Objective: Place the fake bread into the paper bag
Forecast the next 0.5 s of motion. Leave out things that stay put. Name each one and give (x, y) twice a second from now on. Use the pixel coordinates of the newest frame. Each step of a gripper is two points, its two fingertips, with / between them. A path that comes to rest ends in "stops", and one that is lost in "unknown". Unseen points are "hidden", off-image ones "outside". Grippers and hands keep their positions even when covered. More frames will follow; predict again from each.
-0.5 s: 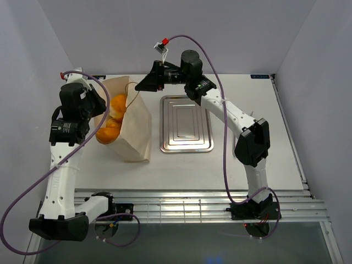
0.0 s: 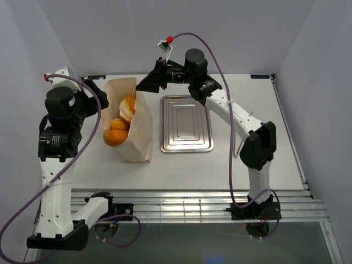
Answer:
robot's left gripper: (83, 101)/(104, 92) (61, 108)/(83, 95)
robot's right gripper: (136, 87)/(140, 83) (145, 91)/(153, 86)

